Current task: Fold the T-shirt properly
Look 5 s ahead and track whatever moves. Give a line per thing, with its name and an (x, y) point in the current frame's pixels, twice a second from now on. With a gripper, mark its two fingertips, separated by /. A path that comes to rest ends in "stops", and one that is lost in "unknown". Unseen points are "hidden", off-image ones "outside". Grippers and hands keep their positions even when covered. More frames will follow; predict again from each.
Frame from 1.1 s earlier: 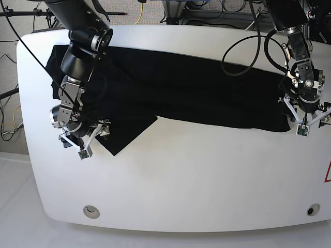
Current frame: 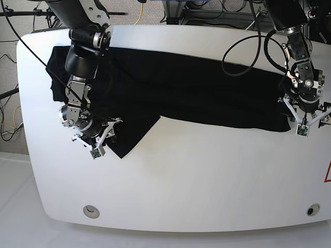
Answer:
black T-shirt: (160, 92) (159, 92) (159, 91) (157, 91) (157, 90) (156, 87) (153, 84) (151, 83) (148, 82) (145, 83) (146, 83)
robot's left gripper: (317, 130)/(296, 125) (318, 131)/(296, 126) (317, 131)/(295, 126) (314, 125)/(293, 120) (313, 128)/(292, 123) (313, 128)/(292, 123) (314, 128)/(292, 123) (313, 128)/(292, 123) (313, 128)/(292, 123) (320, 133)/(298, 129) (308, 141)/(285, 134)
robot's right gripper: (116, 136)/(104, 140) (110, 132)/(109, 132) (93, 124)/(93, 125) (87, 127)/(87, 127) (91, 120)/(91, 121) (89, 103)/(89, 103) (66, 90)/(65, 90) (64, 78)/(64, 79) (72, 69)/(71, 70) (72, 69)/(71, 70) (74, 69)/(61, 74)

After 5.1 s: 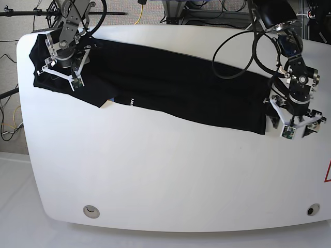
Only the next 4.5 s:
black T-shirt: (146, 83) (146, 83) (148, 87) (150, 90) (154, 95) (172, 100) (183, 106) (182, 109) (179, 111) (178, 112)
robot's left gripper: (300, 139)/(278, 131) (267, 122)/(265, 122) (255, 108)/(253, 107) (256, 107)/(254, 106) (274, 107)/(272, 106) (287, 108)/(285, 107) (285, 110)/(283, 110) (284, 114)/(282, 113) (282, 118)/(281, 118) (283, 123)/(281, 122)
robot's right gripper: (76, 70)/(62, 76) (78, 71)/(64, 76) (75, 68)/(75, 68) (77, 76)/(76, 76) (85, 90)/(84, 91) (106, 99)/(105, 99) (115, 107)/(115, 107) (112, 110)/(111, 111) (107, 111)/(106, 111) (105, 113)/(105, 113)

